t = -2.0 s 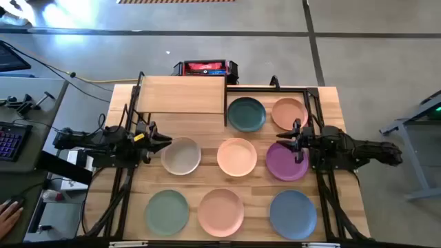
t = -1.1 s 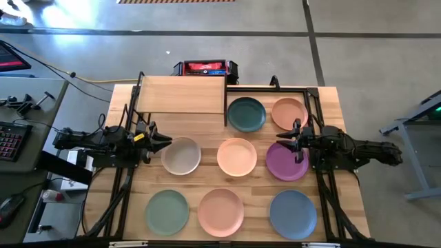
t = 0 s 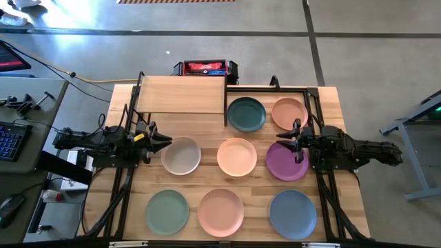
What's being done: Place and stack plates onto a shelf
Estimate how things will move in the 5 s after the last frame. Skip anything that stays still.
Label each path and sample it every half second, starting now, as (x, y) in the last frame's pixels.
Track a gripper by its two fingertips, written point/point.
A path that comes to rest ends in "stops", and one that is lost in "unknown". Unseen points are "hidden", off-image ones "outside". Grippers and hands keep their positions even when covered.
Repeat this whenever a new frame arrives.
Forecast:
robot's left gripper: (172, 140)/(172, 142) (172, 140)/(172, 142) (172, 137)/(172, 140) (170, 128)/(170, 130) (160, 113)/(160, 114) (145, 100)/(145, 102) (149, 89)/(150, 92) (161, 92)/(163, 95) (169, 99)/(171, 102) (176, 104)/(178, 107) (182, 108)/(184, 111)
robot's right gripper: (276, 141)/(276, 137) (276, 141)/(276, 137) (276, 141)/(276, 137) (276, 139)/(276, 135) (277, 135)/(277, 131) (291, 119)/(290, 116) (327, 99)/(326, 95) (296, 94)/(298, 89) (260, 102)/(263, 97) (250, 116)/(251, 111) (244, 128)/(245, 124)

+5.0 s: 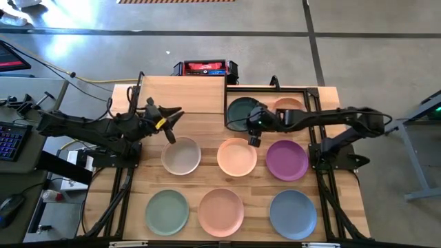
dark teal plate: (247, 114) (247, 114) (247, 114) (247, 113) (251, 112) (251, 112) (251, 110) (253, 106) (257, 92) (237, 71) (213, 67)
robot's right gripper: (244, 128)/(245, 124) (245, 136)/(245, 132) (247, 135)/(247, 130) (248, 130)/(249, 126) (249, 129)/(249, 129) (249, 129)/(249, 129) (247, 123)/(247, 123) (248, 120)/(248, 120) (250, 109)/(250, 109) (230, 88)/(230, 88) (210, 88)/(210, 88)

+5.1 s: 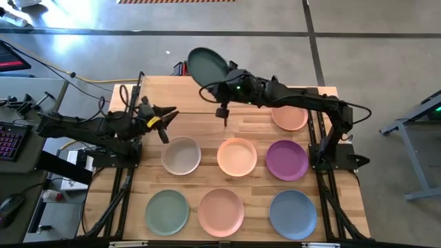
dark teal plate: (209, 68) (197, 84) (198, 93) (199, 93) stops
robot's right gripper: (208, 91)/(208, 91) (202, 105)/(202, 105) (205, 112)/(205, 112) (208, 109)/(208, 109) (208, 110)/(207, 110) (212, 109)/(211, 108) (212, 108)/(211, 107) (213, 108)/(213, 107) (214, 108)/(214, 106) stops

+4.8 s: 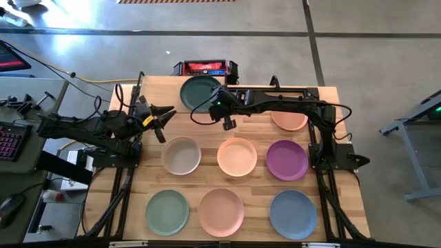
robot's left gripper: (174, 107)/(176, 110) (174, 107)/(176, 110) (174, 107)/(176, 110) (174, 107)/(176, 110) (175, 108)/(176, 111) (180, 133)/(180, 136) (188, 148)/(188, 151) (198, 162)/(198, 164) (202, 179)/(203, 181) (206, 188)/(207, 190) (211, 192)/(212, 194)
robot's right gripper: (217, 108)/(217, 107) (217, 106)/(217, 105) (217, 105)/(217, 103) (219, 107)/(218, 102) (222, 106)/(221, 102) (230, 112)/(231, 107) (235, 130)/(236, 125) (239, 137)/(240, 132) stops

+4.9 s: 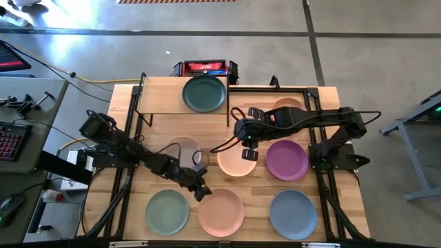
large pink plate: (220, 213) (220, 213) (220, 213) (220, 213) (220, 213) (220, 213) (220, 213) (220, 213) (220, 213) (220, 210) (215, 197)

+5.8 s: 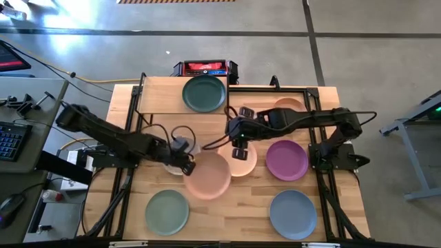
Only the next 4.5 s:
large pink plate: (207, 176) (209, 156) (210, 148) (214, 142) (216, 138) (217, 136) (216, 135) (213, 122) (206, 88) (207, 65)
robot's left gripper: (192, 160)/(192, 160) (192, 143)/(192, 143) (194, 134)/(194, 134) (197, 128)/(197, 129) (198, 125)/(198, 126) (199, 125)/(201, 127) (199, 120)/(201, 122) (188, 106)/(190, 109) (183, 99)/(186, 101) (180, 95)/(183, 97)
robot's right gripper: (229, 139)/(230, 131) (224, 134)/(226, 127) (224, 133)/(226, 126) (226, 129)/(229, 124) (228, 123)/(228, 123) (228, 121)/(228, 121) (229, 120)/(229, 120) (226, 110)/(226, 110) (222, 76)/(222, 76) (225, 67)/(225, 67)

